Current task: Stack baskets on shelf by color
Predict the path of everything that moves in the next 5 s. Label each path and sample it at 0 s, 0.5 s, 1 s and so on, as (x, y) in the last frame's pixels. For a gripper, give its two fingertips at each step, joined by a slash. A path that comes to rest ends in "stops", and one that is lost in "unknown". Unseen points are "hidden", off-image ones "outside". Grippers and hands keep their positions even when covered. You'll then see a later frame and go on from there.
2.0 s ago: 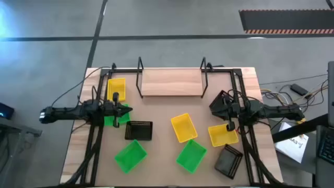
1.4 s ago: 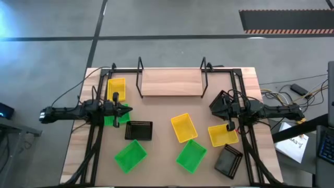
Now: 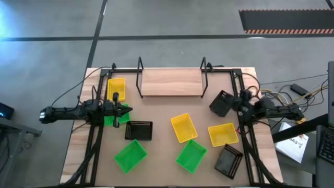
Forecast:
yellow plastic basket: (184, 127) (184, 127) (184, 127) (184, 127) (184, 127) (184, 127) (181, 125) (180, 98) (186, 82) (191, 79) (191, 79)
robot's right gripper: (219, 100)/(219, 100) (228, 81)/(227, 81) (204, 92)/(204, 92) (194, 124)/(194, 124) (188, 139)/(187, 135) (184, 142)/(183, 138) (177, 139)/(177, 138) (170, 112)/(170, 112) (182, 89)/(182, 89) (185, 89)/(185, 89) (186, 89)/(186, 89)

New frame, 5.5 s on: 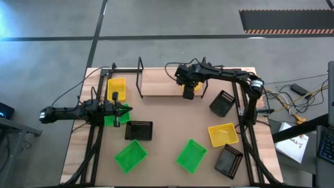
black plastic basket: (222, 103) (222, 103) (222, 103) (222, 103) (222, 104) (221, 104) (211, 110) (177, 111) (174, 93) (171, 81) (171, 80)
robot's right gripper: (186, 88)/(187, 84) (185, 109)/(186, 106) (207, 120)/(208, 119) (214, 112)/(219, 109) (211, 113)/(215, 109) (214, 113)/(214, 113) (206, 121)/(206, 121) (173, 121)/(173, 121) (168, 92)/(168, 92) (170, 91)/(170, 91) (171, 90)/(171, 90)

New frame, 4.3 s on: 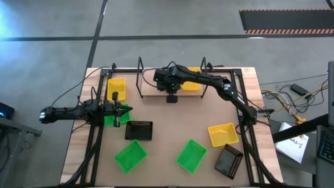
green plastic basket: (192, 156) (192, 156) (192, 156) (192, 156) (192, 156) (192, 156) (192, 156) (190, 153) (188, 151) (176, 130) (157, 103)
robot's right gripper: (170, 90)/(170, 90) (171, 91)/(171, 91) (170, 90)/(170, 89) (171, 89)/(171, 86) (169, 99)/(169, 96) (179, 139)/(180, 137) (189, 169)/(191, 163) (183, 173)/(185, 168) (184, 167)/(184, 167) (175, 142)/(175, 142) (155, 118)/(155, 118)

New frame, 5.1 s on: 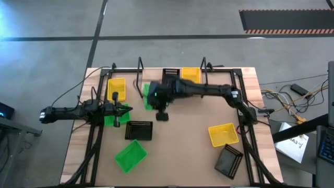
green plastic basket: (153, 97) (152, 84) (151, 74) (152, 75) stops
robot's left gripper: (133, 109)/(133, 109) (133, 109)/(133, 109) (133, 109)/(133, 109) (133, 109)/(133, 109) (133, 109)/(133, 109) (133, 109)/(133, 109) (133, 109)/(133, 109) (131, 103)/(131, 103) (138, 121)/(138, 121) (131, 142)/(131, 142) (132, 139)/(130, 143)
robot's right gripper: (153, 109)/(153, 109) (150, 84)/(150, 84) (149, 85)/(149, 85) (150, 88)/(150, 88) (151, 87)/(151, 87) (149, 88)/(150, 83) (147, 97)/(148, 93) (161, 127)/(162, 126) (172, 133)/(173, 132) (181, 132)/(181, 131) (187, 132)/(187, 131)

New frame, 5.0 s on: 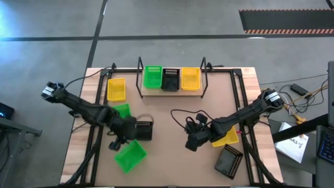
yellow plastic basket: (116, 89) (116, 89) (116, 89) (116, 89) (114, 87) (110, 76) (125, 69) (149, 103) (164, 125) (168, 127) (171, 126)
robot's left gripper: (132, 139)/(130, 143) (121, 103)/(123, 108) (118, 95)/(121, 101) (120, 95)/(121, 99) (119, 95)/(119, 95) (113, 84)/(113, 84) (130, 76)/(130, 76) (145, 113)/(145, 113) (151, 132)/(151, 132) (154, 131)/(154, 131) (160, 125)/(155, 128)
robot's right gripper: (187, 132)/(187, 131) (187, 130)/(187, 129) (186, 129)/(187, 128) (186, 129)/(187, 128) (186, 129)/(186, 128) (187, 127)/(188, 125) (194, 119)/(195, 117) (196, 106)/(197, 104) (185, 117)/(182, 111) (181, 127)/(178, 125) (183, 132)/(183, 132)

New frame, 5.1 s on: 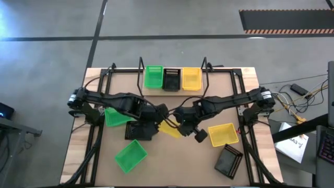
yellow plastic basket: (172, 125) (179, 103) (190, 72) (190, 72) (191, 71) (193, 73) (194, 76) stops
robot's left gripper: (160, 123)/(154, 127) (154, 106)/(151, 114) (154, 108)/(156, 116) stops
robot's right gripper: (183, 132)/(183, 132) (187, 112)/(187, 112) (189, 81)/(189, 81) (187, 81)/(187, 81) (188, 79)/(188, 79) (192, 83)/(192, 83) (193, 84)/(193, 84) (190, 86)/(191, 81) (191, 84)/(192, 80) (189, 83)/(190, 82) (191, 80)/(191, 80)

